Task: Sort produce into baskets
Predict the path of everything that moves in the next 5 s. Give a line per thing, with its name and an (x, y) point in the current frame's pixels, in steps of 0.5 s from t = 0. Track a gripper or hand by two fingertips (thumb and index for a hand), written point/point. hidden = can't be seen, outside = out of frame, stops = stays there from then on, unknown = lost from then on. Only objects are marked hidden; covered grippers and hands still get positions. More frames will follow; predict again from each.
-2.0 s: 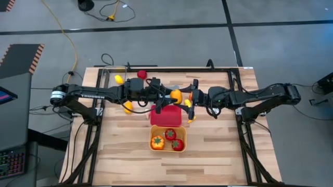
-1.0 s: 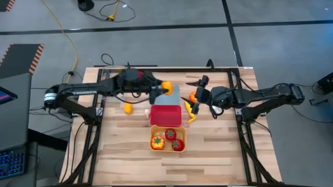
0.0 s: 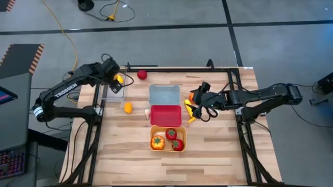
round orange fruit: (117, 79) (119, 91) (120, 85) stops
oval orange fruit: (128, 108) (128, 108) (128, 108) (128, 108) (128, 108) (128, 107) (129, 106) (129, 106) (127, 103) (122, 97) (116, 91)
robot's left gripper: (110, 76)/(116, 81) (111, 76)/(118, 85) (121, 88)/(127, 95) (113, 96)/(123, 100) (122, 109)/(132, 110) (124, 108)/(134, 109) (125, 107)/(134, 106) (126, 106)/(132, 106) (135, 111)/(140, 112) (118, 85)/(124, 88) (106, 88)/(112, 92)

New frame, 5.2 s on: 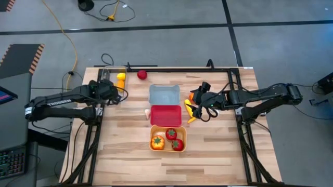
small pinkish garlic: (147, 113) (147, 113) (147, 113) (147, 113) (147, 113) (147, 113) hidden hidden hidden hidden (162, 113)
robot's left gripper: (108, 87)/(114, 91) (106, 85)/(115, 90) (125, 84)/(131, 91) (140, 98)/(144, 107) (145, 107)/(148, 116) (147, 107)/(150, 116) (147, 110)/(148, 115) (145, 107)/(146, 111) (163, 108)/(164, 113) (164, 109)/(165, 115) (163, 107)/(165, 116)
robot's right gripper: (187, 104)/(191, 92) (187, 104)/(191, 92) (187, 104)/(191, 92) (187, 104)/(191, 92) (187, 104)/(191, 92) (187, 104)/(191, 92) (187, 104)/(191, 92) (190, 102)/(194, 90) (197, 100)/(202, 88) (203, 98)/(208, 86) (210, 98)/(216, 87)

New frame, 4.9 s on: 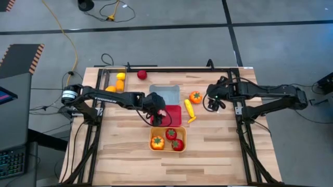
small pinkish garlic: (162, 113) hidden hidden hidden hidden (158, 118) stops
white garlic bulb: (216, 109) hidden hidden hidden hidden hidden (197, 100) (179, 105) (169, 108) (166, 111) (166, 119)
robot's left gripper: (163, 108)/(165, 116) (163, 107)/(165, 115) (163, 107)/(165, 115) (163, 107)/(165, 115) (163, 107)/(165, 115) (163, 105)/(164, 113) (163, 96)/(165, 104) (157, 82)/(159, 92) (150, 74)/(153, 83) (146, 69)/(149, 77) (146, 68)/(148, 76)
robot's right gripper: (208, 97)/(213, 87) (212, 104)/(218, 95) (211, 107)/(219, 100) (210, 110)/(217, 103) (212, 110)/(217, 105) (209, 109)/(213, 105) (196, 105)/(201, 100) (177, 109)/(179, 103) (169, 113)/(171, 107) (166, 115)/(169, 109) (166, 116)/(170, 108)

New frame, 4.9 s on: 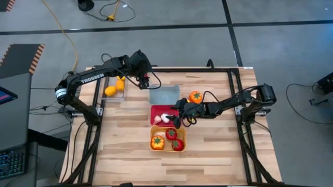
hand on the left: outside outside (125, 180)/(119, 175) (125, 182)/(121, 175) (124, 184)/(122, 176) (122, 183)/(120, 173) (122, 179)/(117, 170) (121, 181)/(118, 170) (119, 181)/(117, 170) (118, 182)/(117, 170) outside
robot's left gripper: (146, 68)/(149, 77) (144, 64)/(146, 72) (145, 64)/(146, 72) (143, 66)/(144, 74) (144, 66)/(145, 77) (140, 67)/(141, 79) (141, 66)/(143, 78) stops

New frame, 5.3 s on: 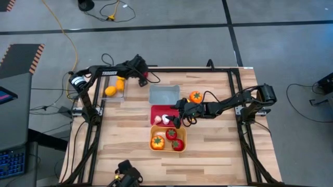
red tomato: (143, 75) (144, 74) (144, 72) (152, 111) (158, 135) (162, 139) (166, 142) stops
robot's left gripper: (141, 72)/(144, 79) (143, 68)/(147, 75) (142, 67)/(145, 74) (153, 103)/(154, 111) (160, 134)/(158, 145) (161, 136)/(158, 147) (163, 129)/(160, 142) (160, 111)/(157, 125) (139, 99)/(140, 113) (135, 102)/(136, 114) (135, 102)/(136, 114)
robot's right gripper: (165, 117)/(170, 108) (166, 117)/(170, 108) (170, 111)/(174, 102) (178, 102)/(182, 92) (179, 103)/(183, 93) (179, 103)/(183, 93) (180, 104)/(184, 94) (181, 97)/(186, 88) (182, 89)/(189, 81) (183, 94)/(188, 83) (189, 97)/(195, 87)

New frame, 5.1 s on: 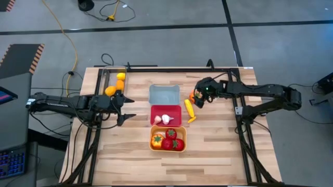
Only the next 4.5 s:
orange tomato: (195, 97) (195, 97) (193, 97) (191, 97) (185, 98) (181, 110) (178, 131) (178, 135) stops
robot's right gripper: (192, 97)/(198, 88) (194, 97)/(200, 89) (191, 101)/(196, 94) (190, 101)/(195, 94) (190, 96)/(195, 90) (179, 116)/(182, 107) (179, 140)/(180, 129) (178, 140)/(179, 130) (178, 141)/(179, 129) (181, 131)/(183, 119)

